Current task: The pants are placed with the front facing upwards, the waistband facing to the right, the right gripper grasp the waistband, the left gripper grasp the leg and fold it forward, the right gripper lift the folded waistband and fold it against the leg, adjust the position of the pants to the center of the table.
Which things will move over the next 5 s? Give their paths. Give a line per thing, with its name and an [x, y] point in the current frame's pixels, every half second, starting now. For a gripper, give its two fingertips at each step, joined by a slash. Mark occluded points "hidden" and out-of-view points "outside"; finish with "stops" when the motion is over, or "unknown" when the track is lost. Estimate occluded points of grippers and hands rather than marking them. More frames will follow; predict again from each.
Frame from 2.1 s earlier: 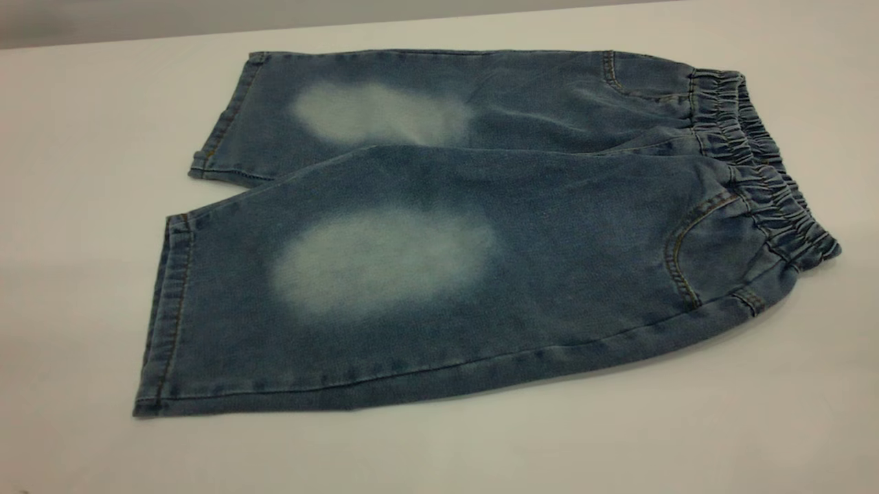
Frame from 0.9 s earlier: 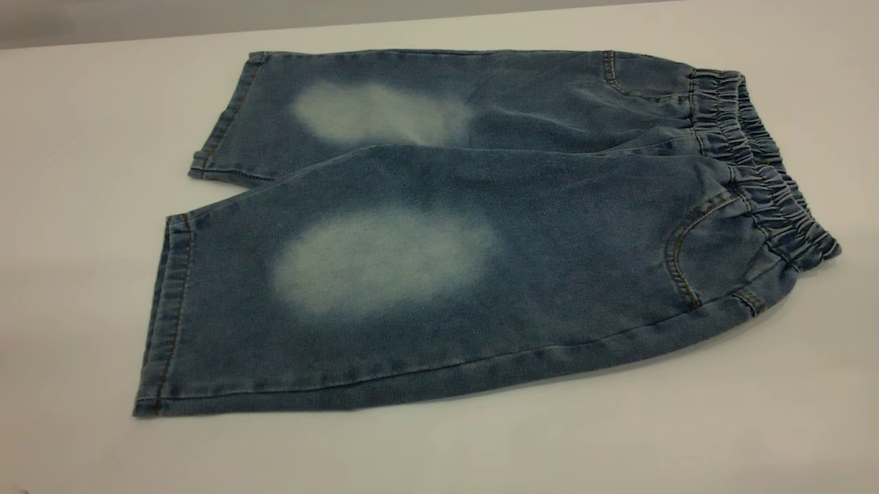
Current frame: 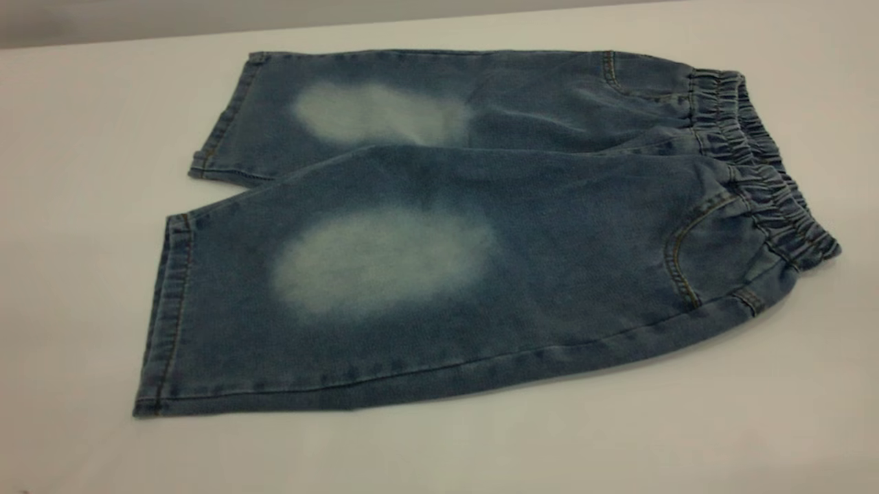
right gripper: outside outside outside outside outside outside [834, 163]/[877, 207] [819, 207]/[867, 248] [794, 218]/[836, 262] [771, 207]/[811, 254] [765, 203]/[801, 245]

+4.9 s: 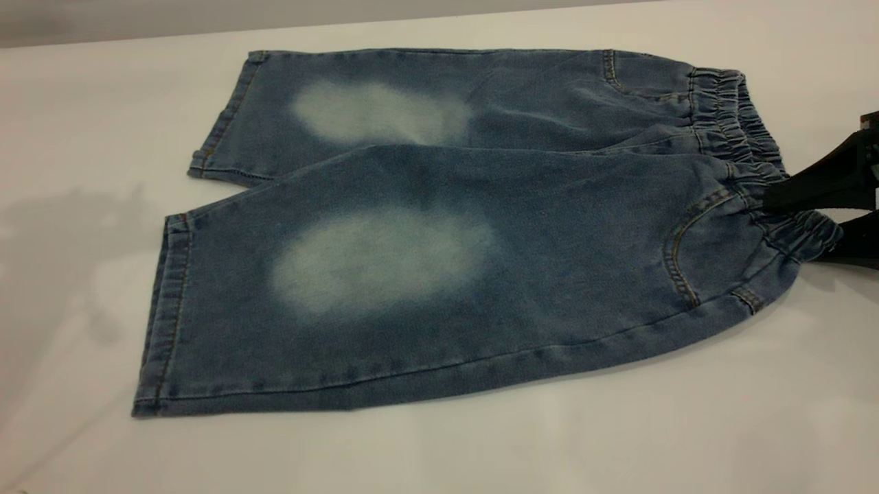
blue denim pants: [474, 220] [474, 220] [472, 220] [470, 220] [470, 220] [470, 220] [470, 220] [470, 220] [468, 217] [475, 195] [497, 155]
left gripper: outside outside outside [82, 251]/[11, 237] [128, 341]/[66, 322] [158, 398]/[106, 374] [165, 405]/[114, 380] [161, 400]/[135, 387] [153, 363]/[138, 355] [162, 264]/[147, 257] [196, 130]/[180, 125]
right gripper: [764, 200]/[805, 248] [772, 217]/[783, 231] [771, 221]/[781, 234] [771, 225]/[780, 237] [771, 225]/[780, 237] [771, 225]/[780, 237] [771, 225]/[780, 237] [771, 225]/[780, 237] [768, 221]/[778, 233] [778, 176]/[787, 189] [801, 91]/[809, 103]

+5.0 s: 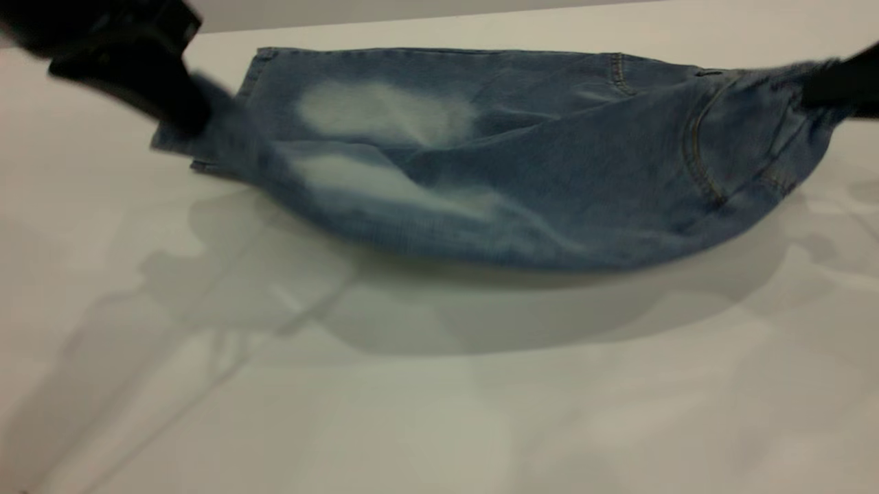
blue denim pants: [497, 155] [508, 107] [517, 75] [534, 63] [541, 64] [540, 68] [547, 71] [553, 73] [558, 76] stops
left gripper: [196, 130]/[180, 125] [214, 42]/[198, 37] [239, 16]/[225, 9] outside outside outside outside outside [336, 10]/[293, 3] stops
right gripper: [801, 91]/[809, 103] [825, 22]/[834, 31] outside outside outside outside outside [788, 8]/[797, 18] [787, 9]/[798, 19] [820, 4]/[831, 22] [831, 10]/[847, 45]

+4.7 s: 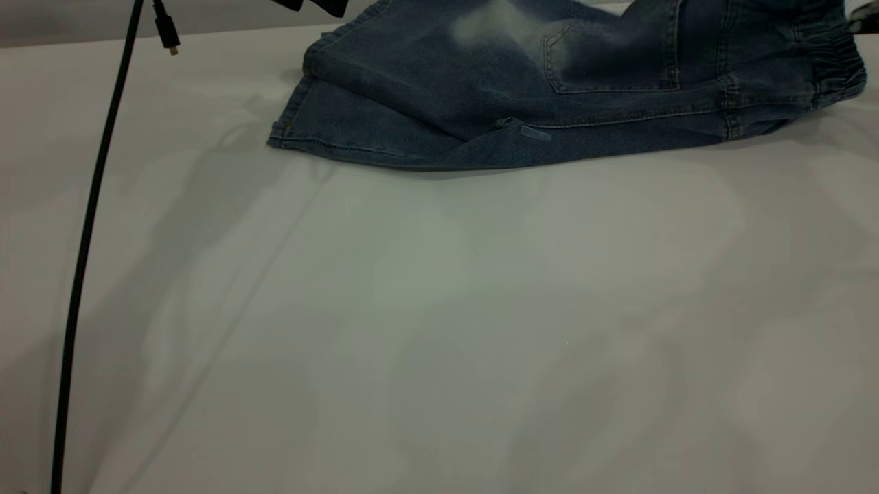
blue denim pants: [560, 77] [560, 77] [560, 77] [560, 77] [560, 77] [560, 77] [558, 77] [557, 77] [538, 77] [515, 77] [491, 77]
left gripper: [339, 15]/[295, 8] [339, 15]/[295, 8] [339, 15]/[295, 8] [339, 15]/[295, 8] outside outside outside [511, 59]/[471, 51] [509, 74]/[470, 67] [507, 94]/[468, 86] [504, 111]/[466, 103]
right gripper: [841, 0]/[852, 23] [826, 16]/[845, 57] [812, 31]/[838, 90] [802, 42]/[831, 108] [797, 46]/[824, 108] [794, 51]/[818, 106] [797, 56]/[814, 92] [799, 62]/[810, 78] outside outside outside

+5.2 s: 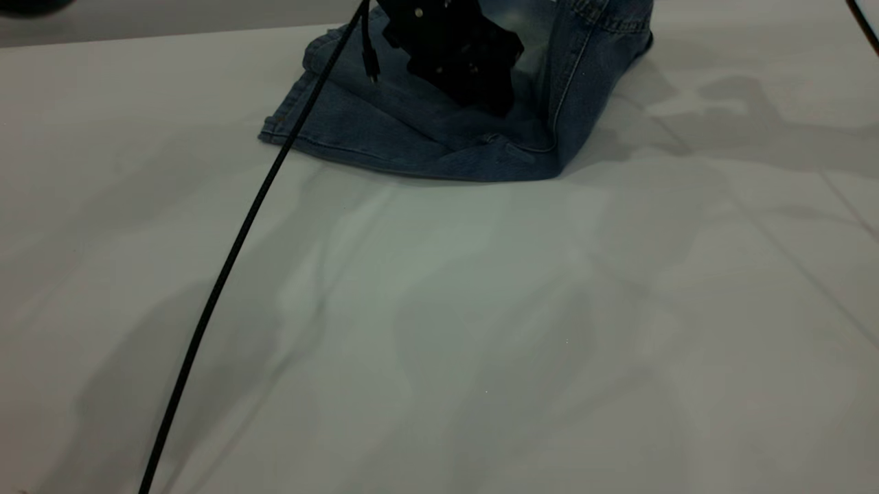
blue denim pants: [483, 78] [483, 78] [478, 78] [465, 79] [452, 79] [441, 80] [439, 89] [431, 94] [421, 101] [418, 105] [415, 110]
left gripper: [503, 114]/[464, 106] [433, 44]/[398, 24] [393, 102]/[361, 74] [388, 83]/[355, 55] [383, 65]/[349, 36] [379, 51]/[345, 21] outside outside outside outside outside

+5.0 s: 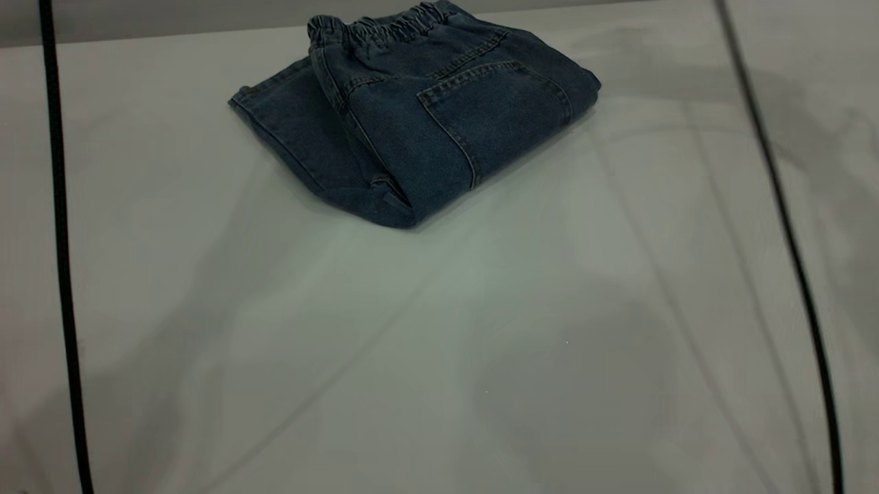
blue denim pants: [415, 110] [415, 110] [415, 110] [415, 110] [415, 110] [415, 110] [418, 112] [446, 122] [462, 126] stops
left gripper: outside outside outside outside [407, 84]/[365, 65] [411, 106]/[375, 91] [425, 118]/[392, 113] [474, 133]/[438, 131] [499, 144]/[462, 140] [484, 102]/[444, 89] [461, 44]/[419, 19]

